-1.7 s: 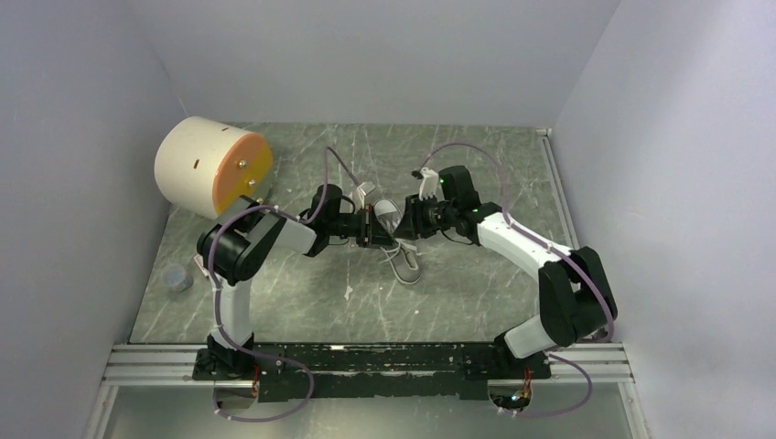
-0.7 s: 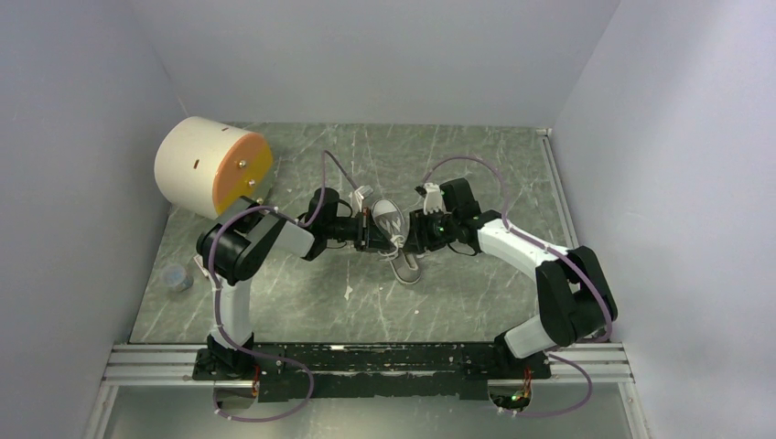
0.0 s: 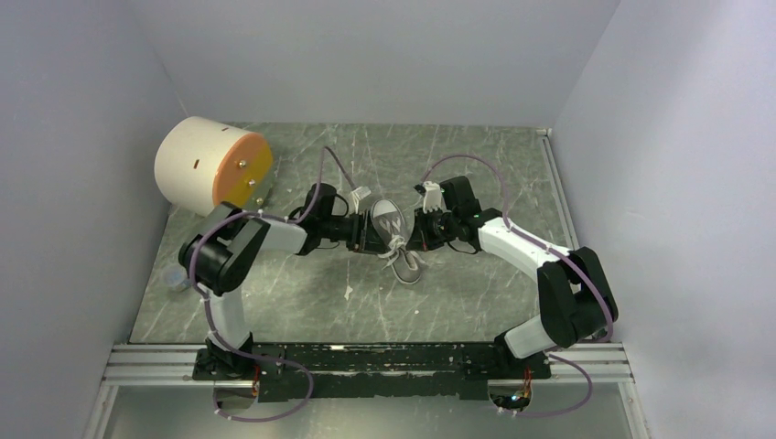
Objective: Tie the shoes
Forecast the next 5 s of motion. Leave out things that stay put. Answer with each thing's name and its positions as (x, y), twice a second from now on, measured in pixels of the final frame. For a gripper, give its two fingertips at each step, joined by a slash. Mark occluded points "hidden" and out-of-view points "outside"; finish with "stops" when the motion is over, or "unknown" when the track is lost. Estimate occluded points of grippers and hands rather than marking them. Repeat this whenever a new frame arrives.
robot's left gripper: (384, 252)/(391, 252) (376, 233)/(389, 238) (389, 235)/(399, 242) (392, 245)/(397, 248) (392, 244)/(401, 248) (394, 241)/(398, 242) (394, 242)/(395, 243) (393, 242)/(396, 243) (395, 242)/(398, 242) (398, 238)/(399, 238) (401, 237)/(402, 237)
robot's right gripper: (407, 247)/(407, 247) (406, 247)/(406, 247) (406, 247)/(406, 247) (405, 244)/(405, 244) (405, 244)/(405, 244) (405, 244)/(405, 244) (408, 234)/(414, 233) (403, 236)/(404, 236) (403, 234)/(403, 234) (403, 235)/(403, 235) (399, 239)/(399, 239)

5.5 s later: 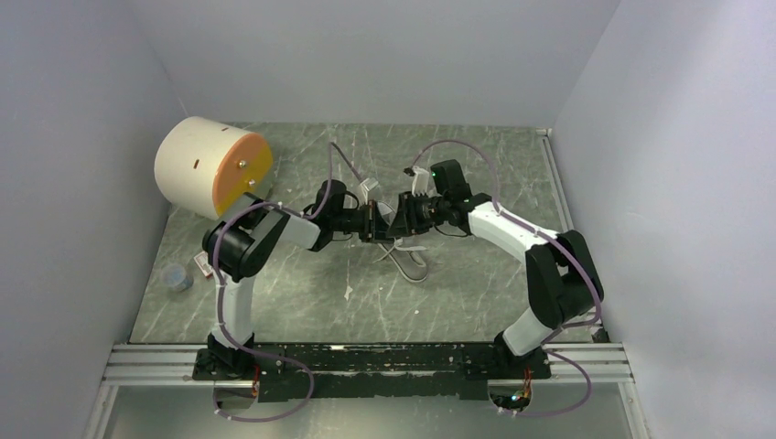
robot's left gripper: (401, 241)/(401, 241) (401, 243)/(401, 243) (401, 243)/(401, 243) (401, 245)/(402, 245) (396, 248)/(398, 247) (379, 236)/(387, 235) (388, 228)/(391, 228) (386, 261)/(387, 261) (383, 264)/(383, 264) stops
robot's right gripper: (387, 234)/(393, 232) (409, 231)/(414, 230) (401, 246)/(406, 244) (396, 245)/(402, 243) (398, 245)/(398, 245) (400, 243)/(400, 243) (400, 242)/(400, 242) (408, 240)/(408, 240) (412, 232)/(412, 232) (419, 225)/(419, 225) (424, 226)/(424, 226)

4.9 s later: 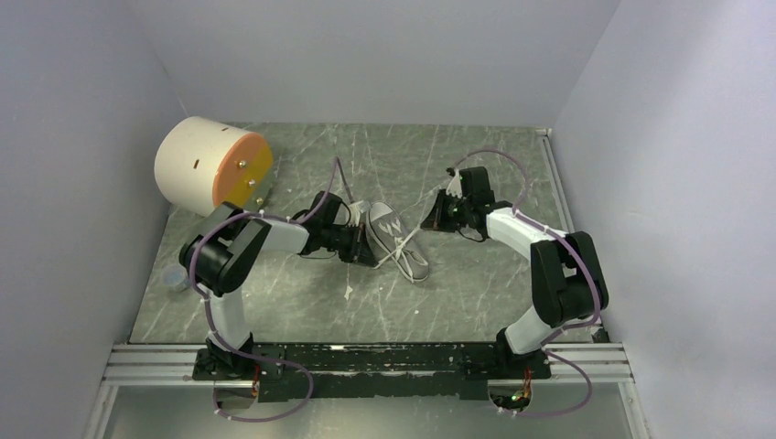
robot's left gripper: (377, 265)/(378, 265) (367, 243)/(382, 247) (373, 253)/(385, 261) (395, 262)/(400, 266) (405, 262)/(412, 266) (389, 256)/(402, 262) (386, 251)/(401, 259) (395, 254)/(399, 256) (385, 274)/(385, 274) (385, 281)/(386, 282) (368, 255)/(381, 259)
robot's right gripper: (423, 225)/(423, 225) (417, 223)/(426, 225) (417, 219)/(428, 219) (416, 226)/(425, 226) (415, 229)/(423, 229) (416, 228)/(423, 228) (416, 228)/(423, 228) (416, 228)/(423, 228) (400, 236)/(414, 233) stops

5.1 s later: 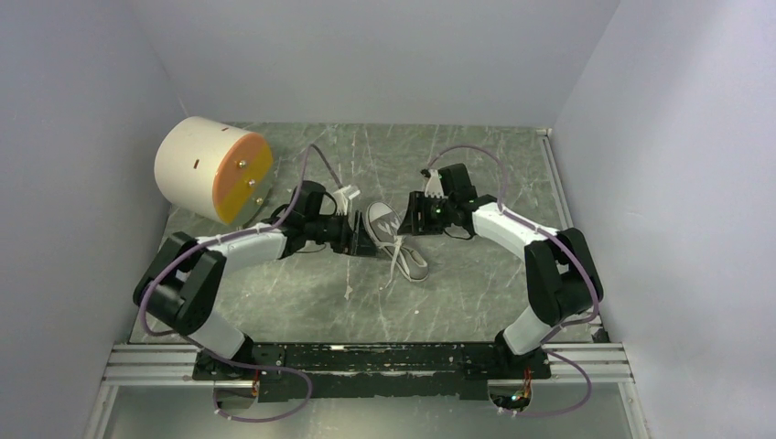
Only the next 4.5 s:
robot's left gripper: (369, 253)/(381, 255) (376, 253)/(387, 251) (377, 250)/(383, 249) (371, 250)/(385, 249) (378, 239)/(390, 243) (381, 251)/(382, 251) (375, 266)/(376, 266) (377, 264)/(379, 264) (339, 197)/(364, 205) (240, 91)/(285, 104)
robot's right gripper: (398, 232)/(411, 233) (396, 237)/(406, 238) (402, 235)/(404, 235) (403, 235)/(404, 235) (403, 235)/(403, 235) (405, 234)/(405, 234) (412, 235)/(413, 235) (417, 234)/(417, 234) (442, 172)/(475, 177) (514, 120)/(560, 127)

